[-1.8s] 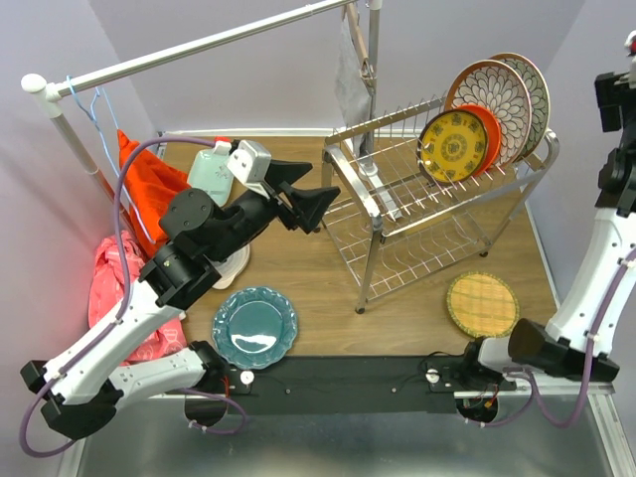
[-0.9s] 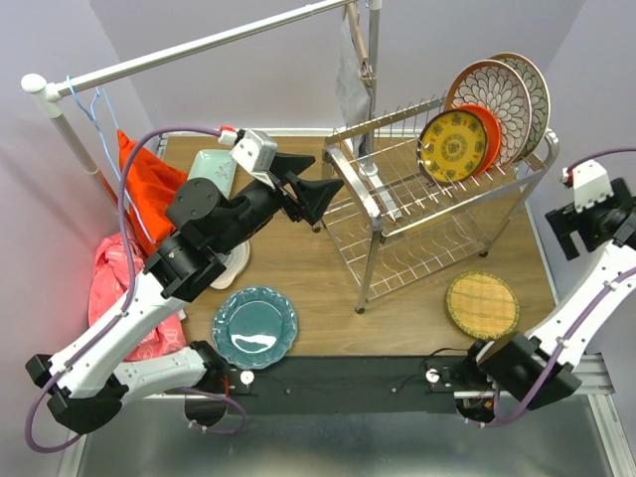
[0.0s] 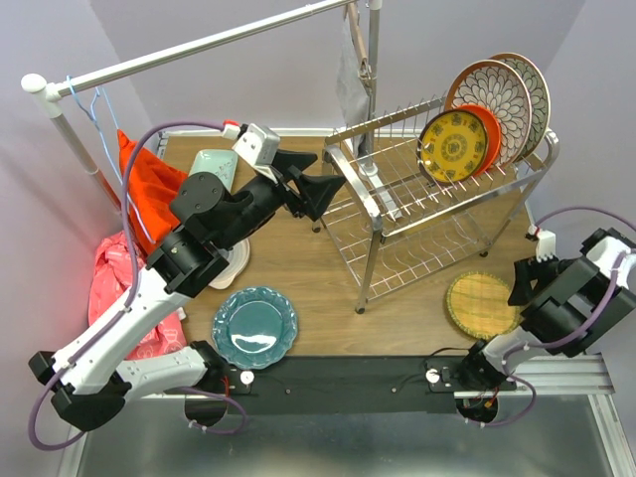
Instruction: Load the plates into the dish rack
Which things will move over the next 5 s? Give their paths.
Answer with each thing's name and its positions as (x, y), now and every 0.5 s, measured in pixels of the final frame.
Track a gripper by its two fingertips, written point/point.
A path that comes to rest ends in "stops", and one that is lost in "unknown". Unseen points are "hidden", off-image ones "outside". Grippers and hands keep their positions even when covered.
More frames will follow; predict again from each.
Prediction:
round woven bamboo plate: (483, 306) (483, 306) (480, 308) (474, 309) (513, 281) (552, 252) (601, 196) (634, 132) (622, 61) (575, 43) (556, 58)
robot's right gripper: (507, 302)/(530, 295) (504, 305)/(522, 302) (502, 306)/(514, 304) (491, 315)/(491, 315) (520, 289)/(520, 289) (580, 247)/(580, 247) outside outside outside (627, 67)/(627, 67) (613, 75)/(613, 75)

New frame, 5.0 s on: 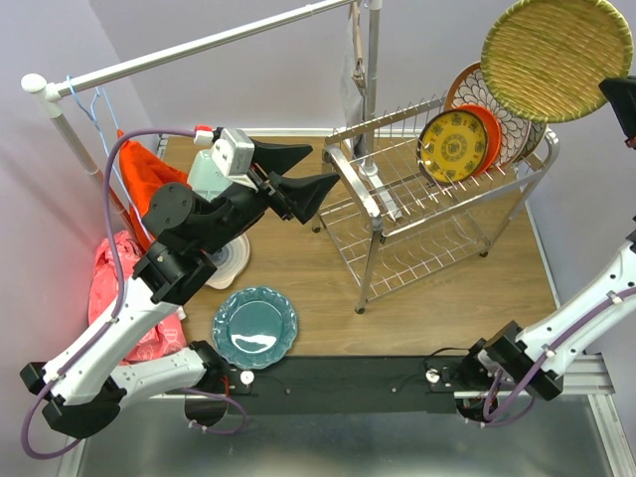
round woven bamboo plate: (556, 58) (538, 44) (511, 44) (475, 55) (440, 67) (451, 73) (446, 91) (437, 104) (434, 111) (443, 117) (445, 124)
robot's left gripper: (311, 146)/(339, 172) (315, 146)/(343, 172) (318, 142)/(345, 168) (319, 139)/(347, 162) (308, 143)/(336, 163) (308, 142)/(336, 161) (313, 145)/(341, 162) (313, 144)/(341, 161) (311, 144)/(339, 160) stops
robot's right gripper: (613, 76)/(613, 76) (608, 55)/(608, 55) (546, 52)/(546, 52) (484, 72)/(484, 72) (487, 70)/(487, 70) (500, 77)/(500, 77) (493, 97)/(493, 97) (484, 106)/(484, 106) (471, 111)/(471, 111) (479, 117)/(479, 117) (481, 123)/(481, 123)

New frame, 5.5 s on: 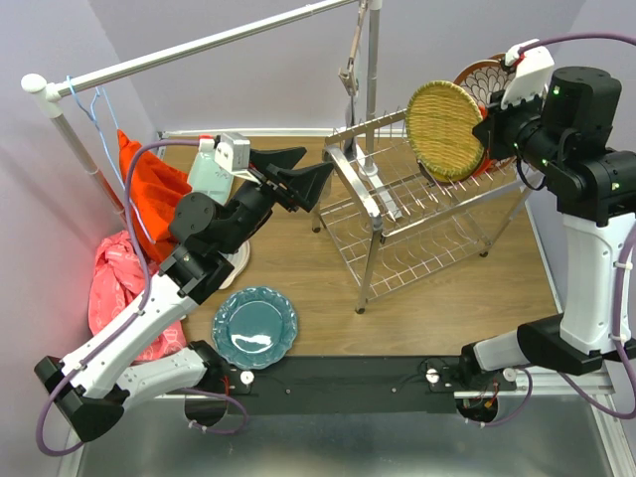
robot's left gripper: (304, 148)/(331, 162) (297, 151)/(324, 164) (294, 148)/(321, 162) (293, 148)/(320, 161) (291, 153)/(318, 163) (252, 153)/(282, 151) (247, 155)/(277, 150) (227, 165)/(253, 159) (203, 151)/(226, 144) (222, 170)/(240, 167) (223, 179)/(238, 178)
robot's right gripper: (477, 126)/(477, 126) (467, 133)/(468, 132) (455, 136)/(468, 131) (455, 128)/(484, 118) (448, 135)/(483, 115) (410, 158)/(438, 116) (398, 164)/(419, 118) (395, 165)/(415, 121) (395, 167)/(416, 124) stops

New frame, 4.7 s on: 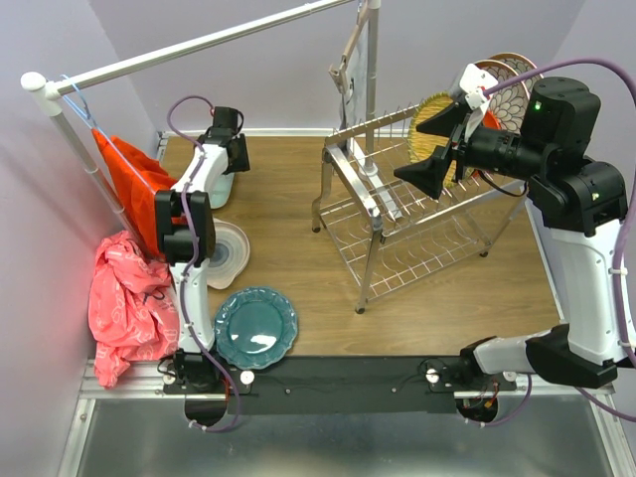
mint green rectangular divided plate: (211, 179) (210, 179) (208, 179) (208, 181) (217, 185) (224, 172) (229, 170) (248, 151) (266, 127) (298, 112) (331, 108)
orange garment on blue hanger: (144, 195) (144, 192) (146, 193) (148, 193) (156, 193) (157, 190) (154, 193) stops
robot's left gripper: (225, 172)/(242, 169) (221, 184)/(233, 183) (225, 182)/(226, 182) (221, 183)/(222, 183) (237, 178)/(238, 178) (244, 168)/(245, 168) (247, 171)/(248, 171) (265, 170)/(266, 170) (272, 160)/(273, 161) (306, 146)/(306, 147) (337, 150)/(338, 151)
robot's right gripper: (394, 169)/(415, 127) (393, 168)/(414, 126) (393, 167)/(415, 126) (398, 169)/(420, 127) (402, 175)/(425, 131) (407, 183)/(430, 138) (407, 175)/(431, 131) (392, 158)/(415, 121) (373, 140)/(392, 115) (396, 93)/(426, 82) (452, 59)/(486, 63)

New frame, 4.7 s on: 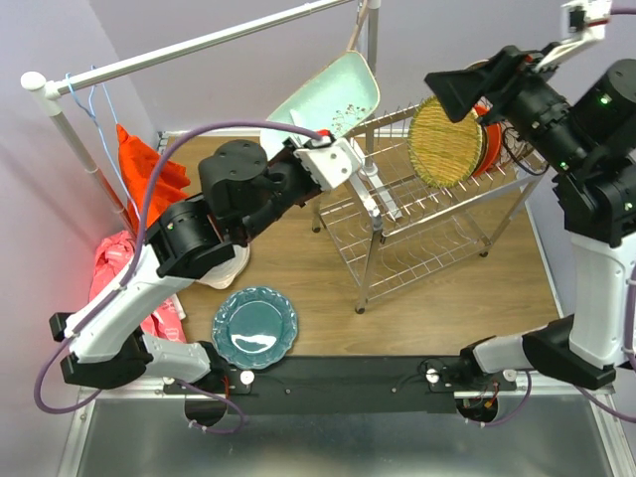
mint green rectangular divided plate: (320, 111) (338, 106) (357, 105) (370, 104) (375, 105) (385, 102) (407, 89) (439, 66) (456, 48) (459, 54) (454, 66)
robot's left gripper: (326, 148)/(327, 149) (341, 147)/(342, 148) (362, 146)/(362, 147) (371, 145)/(371, 146) (376, 147)/(376, 148) (378, 148)/(379, 148) (381, 133)/(390, 170) (367, 115)/(405, 156) (325, 88)/(373, 109) (346, 87)/(364, 95) (375, 91)/(390, 96)
robot's right gripper: (430, 70)/(465, 67) (435, 71)/(464, 75) (420, 90)/(441, 88) (416, 90)/(430, 92) (421, 90)/(428, 91) (426, 90)/(426, 90) (457, 76)/(457, 76) (488, 61)/(488, 61) (513, 41)/(513, 42) (517, 46)/(517, 46) (506, 63)/(506, 63)

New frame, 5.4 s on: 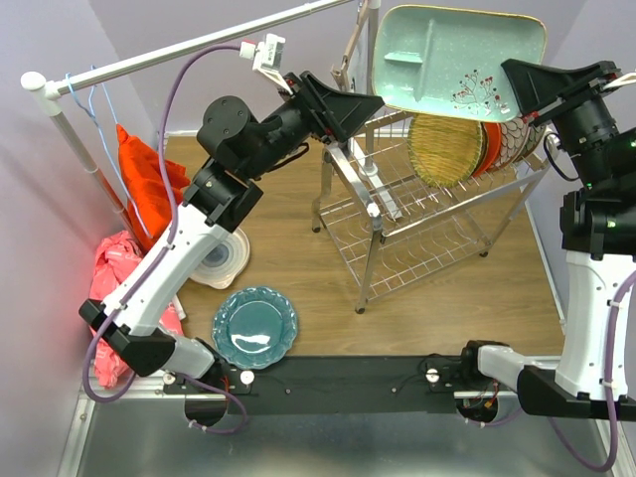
mint green rectangular divided plate: (459, 64) (452, 72) (442, 82) (440, 84) (406, 71) (395, 84) (387, 92) (364, 77) (355, 70) (369, 76) (396, 87)
robot's left gripper: (363, 96)/(382, 96) (375, 99)/(390, 95) (385, 94)/(390, 92) (384, 93)/(385, 93) (347, 75)/(348, 75) (335, 75)/(336, 76) (334, 81)/(335, 82) (313, 69)/(315, 70) (299, 65)/(301, 66) (311, 65)/(313, 67) (344, 73)/(345, 75)
robot's right gripper: (514, 57)/(514, 58) (507, 66)/(507, 66) (493, 76)/(494, 76) (488, 80)/(493, 78) (463, 112)/(484, 86) (464, 118)/(489, 81) (453, 103)/(471, 68) (453, 58)/(477, 36) outside (458, 78)/(486, 26) (445, 97)/(459, 55)

